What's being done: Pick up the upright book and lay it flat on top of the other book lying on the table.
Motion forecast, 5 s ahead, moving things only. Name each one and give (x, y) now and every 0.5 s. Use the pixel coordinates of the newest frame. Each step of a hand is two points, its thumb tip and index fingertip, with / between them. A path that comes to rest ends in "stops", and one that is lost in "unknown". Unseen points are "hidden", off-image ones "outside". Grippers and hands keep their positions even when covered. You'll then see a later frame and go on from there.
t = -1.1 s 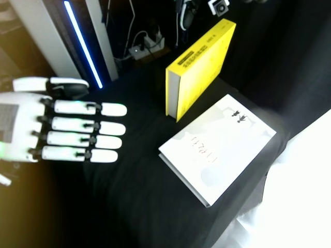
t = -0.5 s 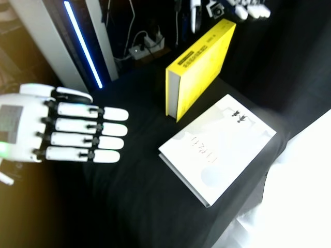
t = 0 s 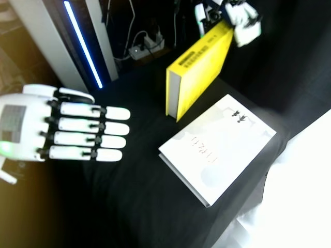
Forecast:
yellow book: (198, 69) (201, 69) (194, 76) (188, 82) (182, 89) (187, 82) (191, 76) (197, 80) (204, 91) (211, 102) (212, 108)
left robot hand: (94, 101)/(130, 114) (96, 104)/(131, 116) (110, 92)/(148, 100) (124, 81)/(164, 83) (139, 70)/(181, 67) (148, 78)/(181, 79) (157, 87)/(181, 91) (167, 95)/(188, 101) (177, 101)/(199, 108) (188, 108)/(210, 115) (188, 119)/(212, 126)
right robot hand: (203, 36)/(233, 26) (203, 30)/(224, 37) (200, 32)/(218, 41) (198, 35)/(213, 45) (195, 37)/(207, 49) (187, 36)/(212, 31) (178, 35)/(218, 12) (175, 38)/(219, 9) (177, 42)/(218, 17) (178, 46)/(216, 24) (180, 48)/(218, 27)

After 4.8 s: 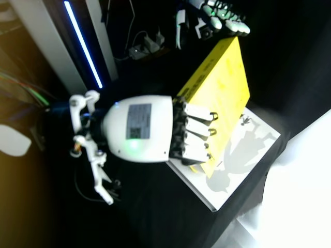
yellow book: (211, 106) (213, 111) (216, 103) (213, 104) (210, 105) (210, 105) (210, 107) (207, 114) (204, 122) (196, 126) (190, 128)
left robot hand: (189, 111)/(211, 118) (186, 132)/(214, 138) (178, 165)/(213, 174) (180, 158)/(215, 169) (181, 151)/(217, 164) (177, 145)/(218, 163) (173, 138)/(219, 161) (170, 132)/(221, 155) (167, 126)/(222, 149) (163, 117)/(222, 139) (152, 106)/(212, 123)
right robot hand: (180, 49)/(219, 28) (180, 47)/(217, 26) (180, 48)/(218, 28) (182, 47)/(219, 28) (183, 47)/(221, 28) (184, 47)/(221, 28) (185, 47)/(220, 28) stops

